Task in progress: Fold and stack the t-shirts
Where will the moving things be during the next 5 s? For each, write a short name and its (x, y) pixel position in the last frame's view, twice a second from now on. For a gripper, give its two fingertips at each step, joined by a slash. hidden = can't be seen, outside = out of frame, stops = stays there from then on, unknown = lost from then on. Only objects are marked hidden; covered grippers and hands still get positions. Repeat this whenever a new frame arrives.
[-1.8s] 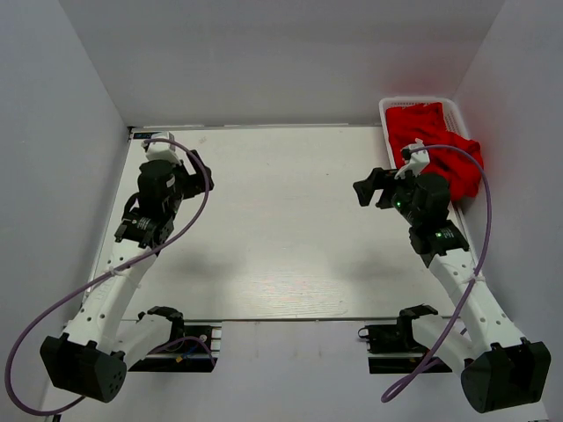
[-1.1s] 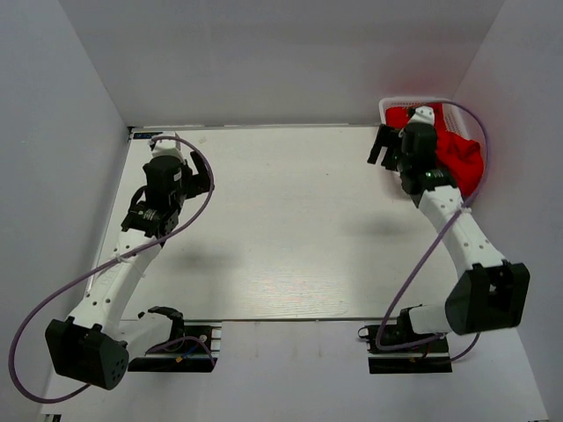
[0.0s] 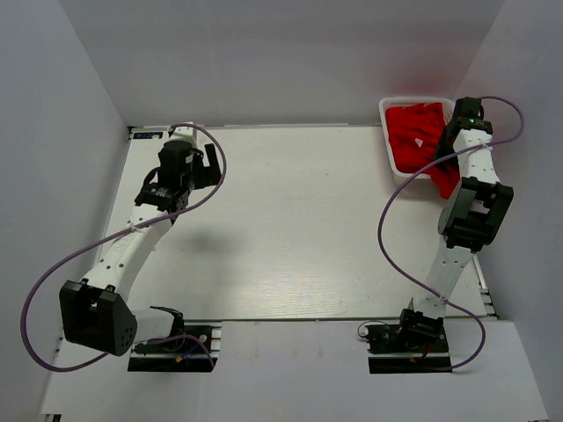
red t-shirt: (431, 148) (431, 148) (439, 139) (402, 111) (333, 134) (279, 200) (267, 222) (267, 222) (267, 222) (267, 222) (267, 216)
robot's left gripper: (188, 173)/(218, 169) (184, 172)/(214, 167) (185, 175)/(215, 170) (186, 177)/(216, 171) (181, 158)/(212, 151) (182, 188)/(212, 181) (199, 224)/(226, 218) (198, 237)/(225, 230) (212, 243)/(236, 236) (214, 246)/(234, 241) (234, 227)/(234, 227)
robot's right gripper: (440, 165)/(454, 168) (451, 159)/(451, 159) (460, 97)/(460, 97) (436, 21)/(436, 21) (370, 14)/(370, 14) (294, 179)/(294, 179) (294, 204)/(316, 197) (316, 187)/(342, 180) (311, 215)/(334, 206) (303, 223)/(324, 214) (311, 220)/(311, 220)

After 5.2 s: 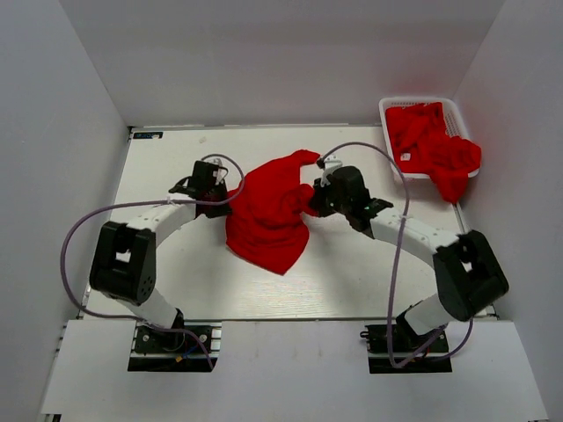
red t-shirt: (267, 212) (255, 166) (276, 173) (279, 201) (274, 222) (275, 219) stops
robot's left gripper: (230, 212)/(230, 212) (193, 140)/(193, 140) (167, 123)/(167, 123) (226, 163)/(226, 163) (239, 180)/(241, 180) (222, 165)/(246, 164) (219, 163)/(246, 168) (265, 226)/(287, 240) (296, 219)/(316, 237) (317, 227)/(322, 233) (320, 228)/(322, 230)
robot's right gripper: (311, 202)/(311, 202) (376, 147)/(376, 147) (443, 137)/(443, 137) (384, 150)/(384, 150) (356, 172)/(356, 172) (336, 167)/(360, 167) (334, 183)/(361, 183) (320, 241)/(343, 244) (337, 248)/(361, 253) (352, 256)/(378, 264) (351, 260)/(378, 267)

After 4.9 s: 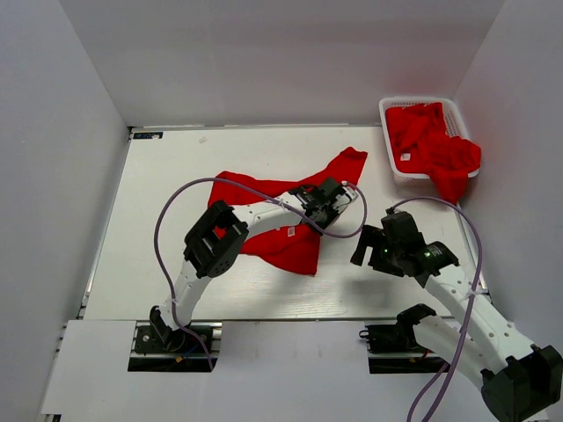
red t-shirt: (275, 216) (275, 216) (275, 216) (276, 214) (276, 212) (280, 202) (282, 164) (298, 150) (297, 202) (287, 215) (285, 208)
robot's left gripper: (320, 229)/(320, 229) (320, 230)/(321, 231) (318, 223)/(318, 223) (293, 187)/(293, 187) (277, 178)/(277, 178) (264, 156)/(264, 156) (194, 81)/(194, 81) (103, 74)/(103, 74) (132, 83)/(132, 83) (207, 157)/(207, 157) (191, 149)/(215, 145)
robot's right gripper: (352, 259)/(379, 267) (351, 261)/(378, 267) (340, 259)/(366, 263) (306, 260)/(329, 259) (300, 265)/(320, 264) (335, 237)/(335, 237) (409, 161)/(409, 161) (526, 126)/(526, 126) (523, 118)/(523, 118) (389, 147)/(389, 147) (358, 136)/(383, 132)

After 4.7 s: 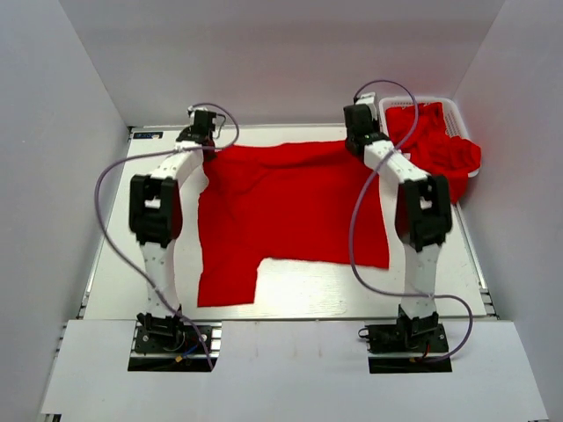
red t-shirt: (286, 209) (285, 208) (284, 207) (283, 206) (283, 206) (283, 206) (284, 205) (285, 203) (287, 200) (291, 183) (294, 170)
robot's left gripper: (199, 158)/(203, 157) (190, 147)/(214, 142) (188, 185)/(214, 176) (197, 275)/(222, 264) (206, 304)/(230, 294) (206, 301)/(226, 294) (230, 290)/(230, 290) (232, 277)/(232, 277) (233, 258)/(233, 258) (216, 180)/(216, 180) (153, 112)/(153, 112)
robot's right gripper: (378, 141)/(378, 141) (354, 132)/(379, 128) (354, 161)/(382, 162) (356, 215)/(383, 221) (358, 217)/(384, 225) (362, 225)/(388, 233) (368, 237)/(394, 246) (369, 245)/(392, 255) (379, 241)/(379, 241) (394, 181)/(394, 181) (432, 128)/(432, 128)

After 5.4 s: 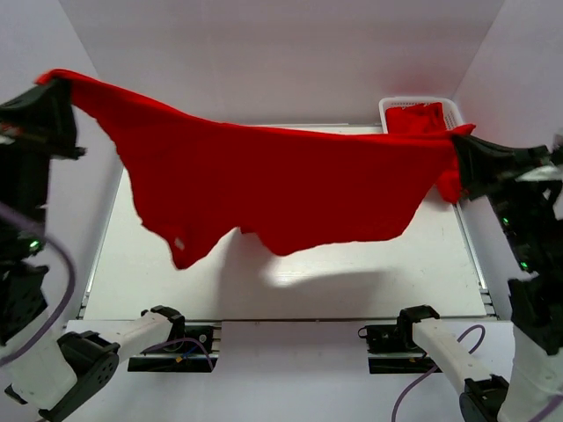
red t-shirt: (260, 178) (238, 226) (284, 250) (287, 233) (287, 225) (287, 229) (289, 238) (289, 241) stops
robot's left gripper: (60, 69)/(60, 69) outside (210, 97)/(210, 97) (221, 146)/(221, 146) (227, 141)/(227, 141) (220, 164)/(220, 164) (225, 204)/(225, 204) (227, 231)/(227, 231) (223, 257)/(240, 255) (218, 229)/(243, 226) (219, 200)/(243, 193)
robot's right gripper: (458, 129)/(458, 129) (479, 156)/(479, 156) (382, 165)/(382, 165) (360, 160)/(360, 160) (360, 144)/(360, 144) (362, 149)/(362, 149) (366, 157)/(366, 157) (370, 163)/(370, 163) (369, 172)/(376, 172) (356, 171)/(381, 170) (332, 180)/(355, 178)

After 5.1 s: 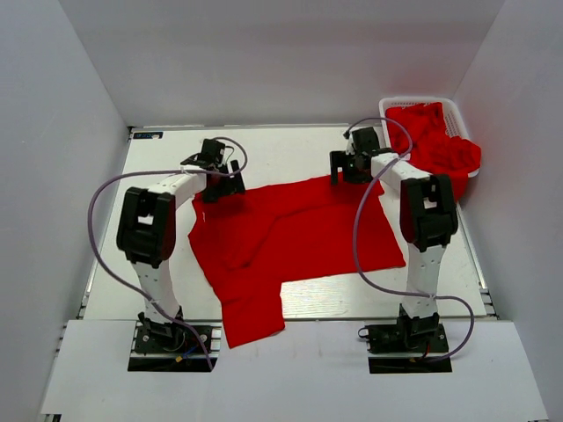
red t-shirt: (289, 243) (282, 228) (276, 208) (275, 205) (275, 205) (275, 205) (275, 205) (276, 204) (277, 203) (280, 201) (282, 198)
robot's left gripper: (217, 201)/(241, 194) (205, 188)/(227, 178) (213, 156)/(234, 148) (198, 159)/(222, 151) (197, 269)/(223, 258) (203, 285)/(228, 274) (219, 282)/(219, 282) (220, 279)/(220, 279) (225, 272)/(225, 272) (233, 251)/(233, 251) (241, 212)/(241, 212)
robot's right gripper: (332, 183)/(355, 182) (340, 172)/(362, 177) (341, 163)/(363, 167) (343, 160)/(368, 160) (360, 221)/(387, 227) (364, 223)/(390, 232) (368, 225)/(394, 234) (365, 235)/(391, 246) (363, 244)/(384, 254) (372, 248)/(372, 248) (372, 233)/(372, 233)

